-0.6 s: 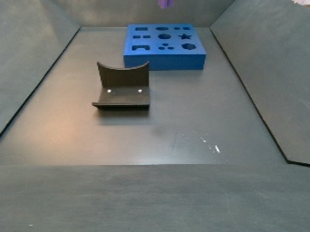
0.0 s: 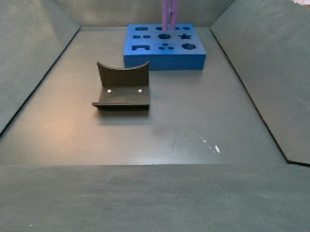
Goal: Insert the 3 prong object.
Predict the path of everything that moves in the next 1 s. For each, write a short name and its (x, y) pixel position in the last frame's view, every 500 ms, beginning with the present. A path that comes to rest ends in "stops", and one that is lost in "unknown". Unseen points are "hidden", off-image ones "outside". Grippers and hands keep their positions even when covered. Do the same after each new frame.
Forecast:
purple three-prong peg: (170, 12) (165, 20) (168, 23)

